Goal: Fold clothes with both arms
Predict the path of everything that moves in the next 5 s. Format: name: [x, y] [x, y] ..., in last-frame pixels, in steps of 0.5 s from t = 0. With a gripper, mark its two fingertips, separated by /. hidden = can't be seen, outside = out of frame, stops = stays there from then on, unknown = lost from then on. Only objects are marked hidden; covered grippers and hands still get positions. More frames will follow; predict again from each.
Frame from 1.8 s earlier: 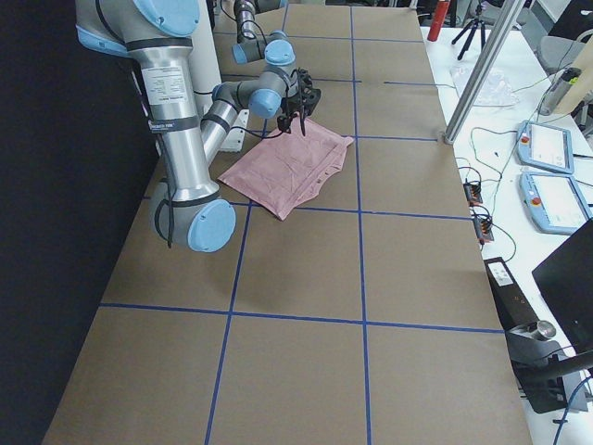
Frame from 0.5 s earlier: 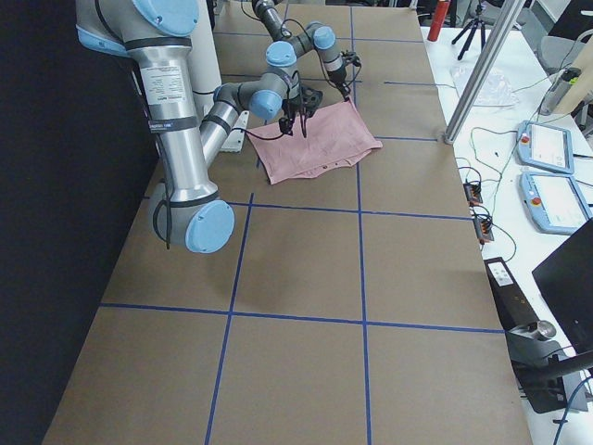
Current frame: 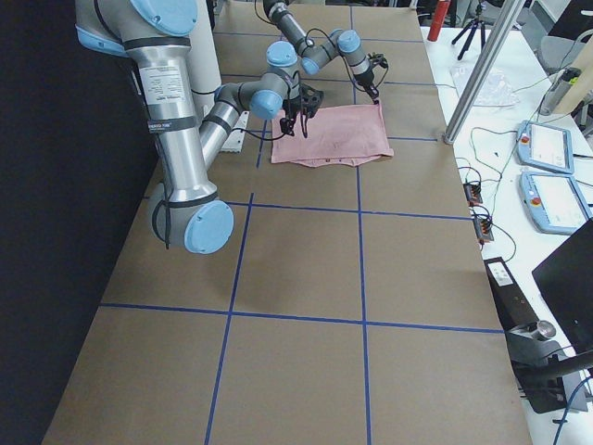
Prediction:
robot's left gripper: [377, 106]/[378, 106] [390, 109]/[390, 109] [397, 96]/[400, 99] [371, 83]/[378, 88] [324, 81]/[332, 88] [294, 92]/[304, 101] [288, 102]/[298, 111] [287, 102]/[297, 111] [287, 102]/[297, 111] [289, 106]/[294, 110] [290, 107]/[291, 109]

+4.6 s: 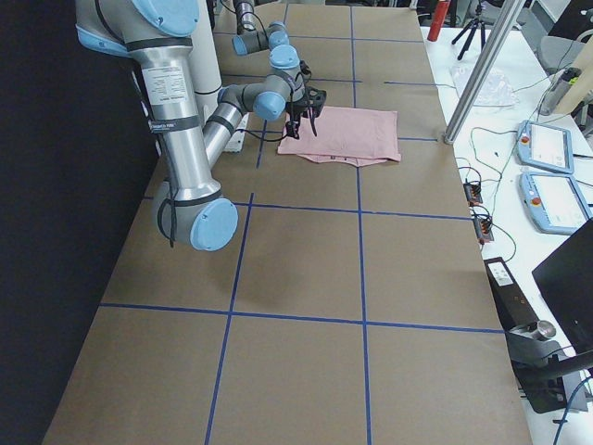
robot's right gripper: [305, 119]/[297, 138] [305, 118]/[297, 138] [305, 120]/[297, 139] [301, 123]/[289, 140] [298, 130]/[286, 145] [298, 138]/[286, 150] [295, 141]/[283, 153] [292, 143]/[281, 154] [289, 148]/[284, 153] [287, 150]/[286, 151] [289, 145]/[288, 146]

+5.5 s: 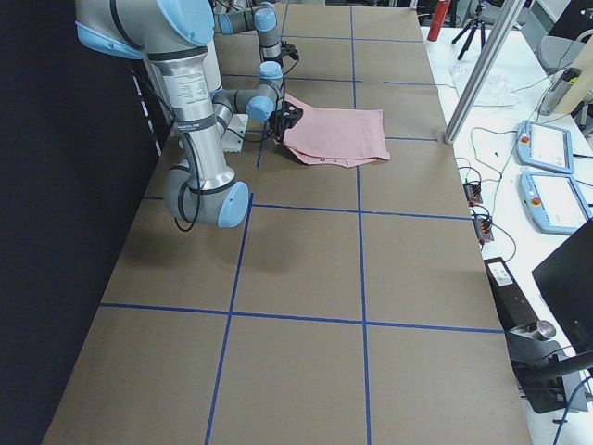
pink shirt: [335, 134] [330, 135] [325, 135] [321, 135] [329, 136] [343, 138] [350, 139] stops
robot's left gripper: [280, 96]/[280, 96] [265, 93]/[265, 93] [272, 93]/[272, 94] [285, 98]/[285, 98] [311, 97]/[311, 98] [353, 96]/[353, 97] [359, 89]/[368, 94] [362, 81]/[371, 87] [369, 50]/[373, 57] [367, 20]/[366, 29] outside/[354, 6]
robot's right gripper: [281, 141]/[280, 142] [264, 131]/[263, 132] [274, 135]/[273, 136] [286, 137]/[285, 138] [309, 137]/[308, 138] [357, 141]/[356, 142] [389, 144]/[382, 155] [406, 143]/[397, 162] [396, 177]/[394, 196] [366, 215]/[371, 238] [347, 257]/[353, 288]

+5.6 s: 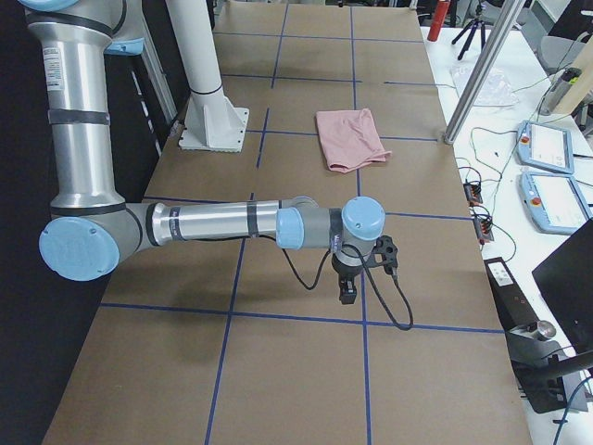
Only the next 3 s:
robot's left gripper: [344, 0]/[340, 9] outside/[333, 3] stops
robot's right gripper: [339, 266]/[344, 297] [332, 273]/[335, 305] [327, 279]/[328, 312] [328, 286]/[330, 319] stops

